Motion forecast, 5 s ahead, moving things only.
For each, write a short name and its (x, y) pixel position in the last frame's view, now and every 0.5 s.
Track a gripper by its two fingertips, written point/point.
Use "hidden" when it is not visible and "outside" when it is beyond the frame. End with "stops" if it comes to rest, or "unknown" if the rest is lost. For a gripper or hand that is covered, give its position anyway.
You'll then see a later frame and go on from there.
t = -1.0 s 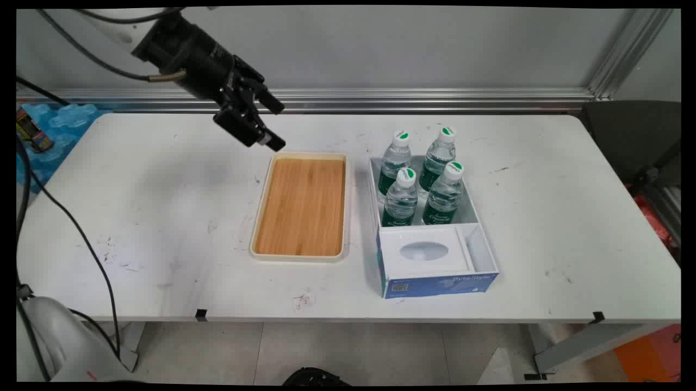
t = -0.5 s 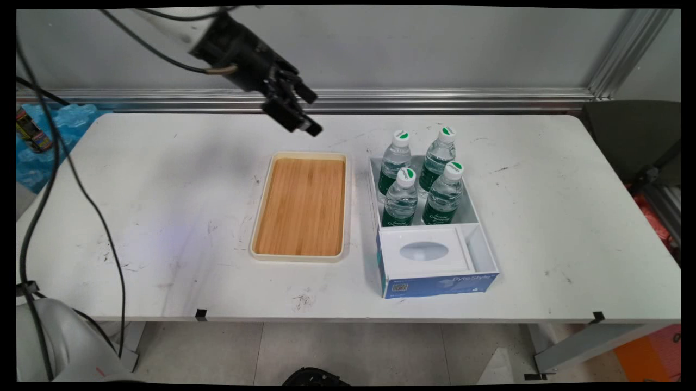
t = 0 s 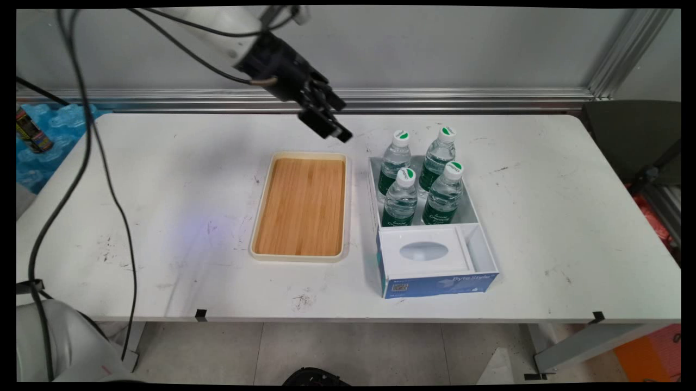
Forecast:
water bottle with green label: (394, 167) (394, 167) (394, 167) (394, 167) (390, 153) (371, 127) (340, 98) (306, 96) (300, 121) (310, 138) (322, 144)
black robot gripper: (347, 138)/(341, 106) (376, 155)/(370, 125) (395, 165)/(388, 138) (402, 167)/(395, 143) (400, 154)/(394, 131) (381, 127)/(375, 103) (348, 98)/(343, 74) (313, 96)/(310, 72) (305, 121)/(302, 98) (315, 138)/(312, 116) (327, 146)/(323, 124)

